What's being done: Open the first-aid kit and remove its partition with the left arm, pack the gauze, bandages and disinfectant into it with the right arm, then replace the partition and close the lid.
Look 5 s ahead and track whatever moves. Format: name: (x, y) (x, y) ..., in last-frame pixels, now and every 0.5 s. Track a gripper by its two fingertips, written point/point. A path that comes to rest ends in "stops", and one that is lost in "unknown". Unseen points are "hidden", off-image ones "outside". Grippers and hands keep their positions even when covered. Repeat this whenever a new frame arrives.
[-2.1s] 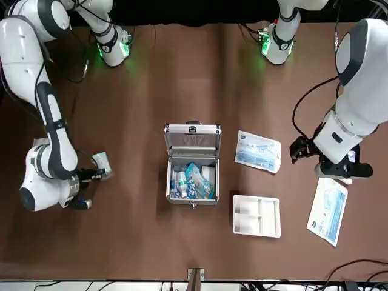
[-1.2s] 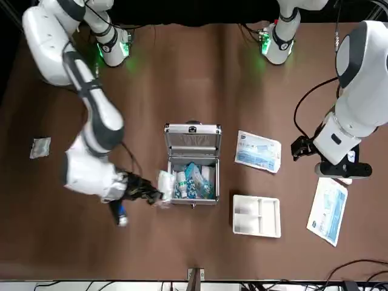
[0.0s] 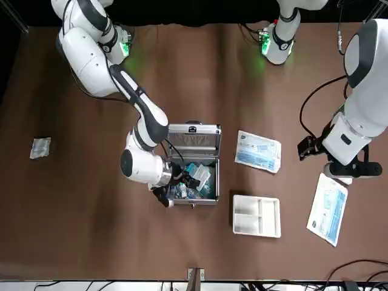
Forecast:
white gauze packet: (41, 148) (41, 148) (41, 148) (41, 148) (41, 148) (41, 148) (41, 148) (40, 148) (40, 147) (40, 146) (51, 154)
left gripper: (201, 181)/(198, 187) (156, 177)/(153, 182) (111, 172)/(109, 177) (69, 167)/(67, 171) (56, 151)/(55, 155) (48, 139)/(47, 143) (49, 139)/(46, 147) (49, 140)/(46, 148) (46, 141)/(45, 144) (46, 141)/(45, 144) (54, 151)/(54, 153)

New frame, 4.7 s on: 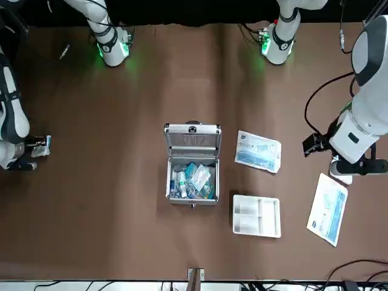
white gauze packet: (41, 147) (56, 158) (89, 170) (130, 180) (165, 181) (184, 179) (192, 181) (196, 185) stops
left gripper: (47, 142)/(46, 145) (58, 155)/(57, 158) (91, 168)/(90, 170) (133, 175)/(133, 178) (171, 171)/(170, 174) (194, 165)/(192, 168) (201, 164)/(199, 170) (197, 170)/(196, 177) (174, 179)/(172, 184) (131, 184)/(129, 188) (88, 178)/(85, 183)
right gripper: (330, 164)/(341, 165) (330, 164)/(341, 165) (336, 164)/(347, 165) (341, 163)/(352, 165) (341, 162)/(352, 163) (341, 161)/(352, 162) (341, 161)/(352, 162) (333, 166)/(344, 168) (309, 183)/(319, 185) (273, 209)/(283, 211) (262, 216)/(271, 218)

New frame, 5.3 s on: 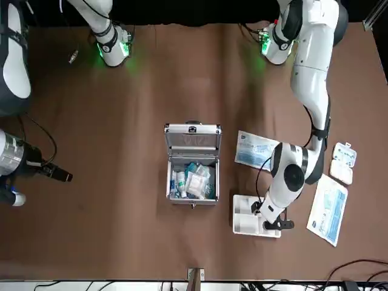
white partition tray: (256, 216) (256, 216) (256, 216) (256, 216) (256, 216) (256, 216) (258, 218) (263, 224) (259, 215) (228, 197) (211, 185)
left gripper: (72, 176)/(70, 181) (56, 163)/(53, 169) (46, 141)/(44, 148) (47, 128)/(44, 134) (48, 120)/(46, 126) (48, 121)/(46, 127) (49, 121)/(47, 127) (47, 121)/(45, 127) (46, 123)/(44, 129) (43, 124)/(41, 130) (42, 126)/(41, 132)
right gripper: (260, 219)/(269, 220) (258, 219)/(267, 221) (260, 220)/(269, 221) (259, 216)/(268, 218) (257, 216)/(264, 218) (258, 216)/(263, 217) (260, 218)/(263, 218) (266, 221)/(269, 222) (264, 211)/(267, 212) (231, 193)/(234, 194) (213, 182)/(216, 183)

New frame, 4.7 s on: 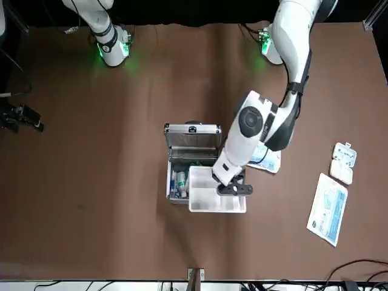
white partition tray: (217, 189) (205, 181) (198, 180) (196, 180) (194, 180) (193, 180) (194, 177) stops
right gripper: (220, 186)/(223, 187) (208, 179)/(211, 179) (201, 177)/(204, 178) (199, 178)/(202, 178) (197, 178)/(200, 179) (196, 178)/(199, 179) (197, 177)/(200, 178) stops

